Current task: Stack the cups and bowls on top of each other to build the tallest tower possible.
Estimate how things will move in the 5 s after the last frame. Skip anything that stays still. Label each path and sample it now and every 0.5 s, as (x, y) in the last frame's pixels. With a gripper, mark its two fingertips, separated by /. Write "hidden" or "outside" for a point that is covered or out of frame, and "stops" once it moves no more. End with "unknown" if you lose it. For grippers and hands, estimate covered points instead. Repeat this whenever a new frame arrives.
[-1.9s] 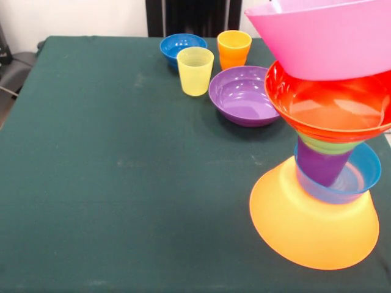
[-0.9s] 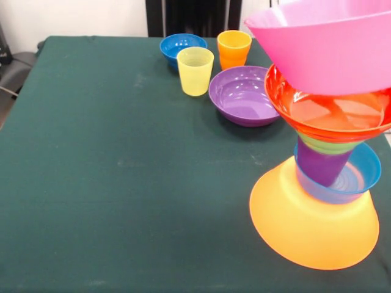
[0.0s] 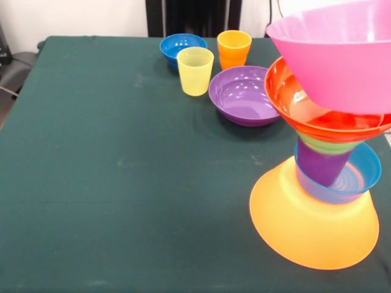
large pink bowl: (354, 56) (352, 53) (347, 47) (341, 44) (338, 50) (338, 50) (338, 58) (336, 73) (333, 78) (329, 80) (331, 81)
red bowl: (333, 98) (333, 98) (333, 98) (333, 98) (333, 98) (333, 98) (333, 98) (332, 99) (331, 101) (332, 105) (334, 107)

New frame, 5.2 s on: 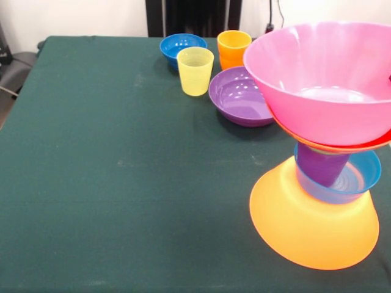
large pink bowl: (332, 82) (335, 79) (335, 73) (332, 66) (323, 53) (322, 44) (330, 44) (342, 65) (353, 86) (360, 90) (372, 91)
red bowl: (334, 108) (337, 107) (337, 104) (334, 96) (326, 84) (324, 74) (329, 74) (340, 93) (351, 112) (358, 116) (366, 119)
small green bowl: (329, 126) (330, 124) (331, 123) (329, 118) (324, 110) (323, 103) (326, 104) (334, 118) (341, 131) (344, 132) (348, 131)
purple cup: (324, 154) (325, 153) (325, 153) (324, 150) (320, 147) (318, 142) (318, 143) (324, 152) (329, 159) stops
translucent blue bowl: (337, 169) (337, 169) (337, 169) (336, 169) (332, 170) (325, 168) (322, 169) stops
black robot gripper: (390, 79)/(390, 84) (390, 72)/(390, 78) (387, 66)/(390, 72) (380, 60)/(389, 66) (373, 53)/(381, 59) (373, 51)/(381, 57) (379, 53)/(387, 59) (384, 61)/(390, 67) outside outside outside

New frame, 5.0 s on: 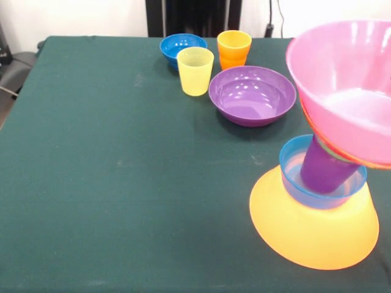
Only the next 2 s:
large pink bowl: (373, 92) (390, 125) (390, 127) (384, 134) (379, 118)
red bowl: (367, 119) (389, 141) (385, 143) (372, 153) (368, 142)
small green bowl: (348, 131) (357, 148) (348, 143) (317, 124) (307, 120)
purple cup: (332, 160) (332, 167) (327, 165) (310, 157) (301, 152)
translucent blue bowl: (323, 172) (323, 172) (323, 171) (321, 171) (314, 167)
black robot gripper: outside (390, 80)/(390, 78) (388, 81)/(390, 77) (383, 81)/(388, 76) (364, 71)/(368, 67)

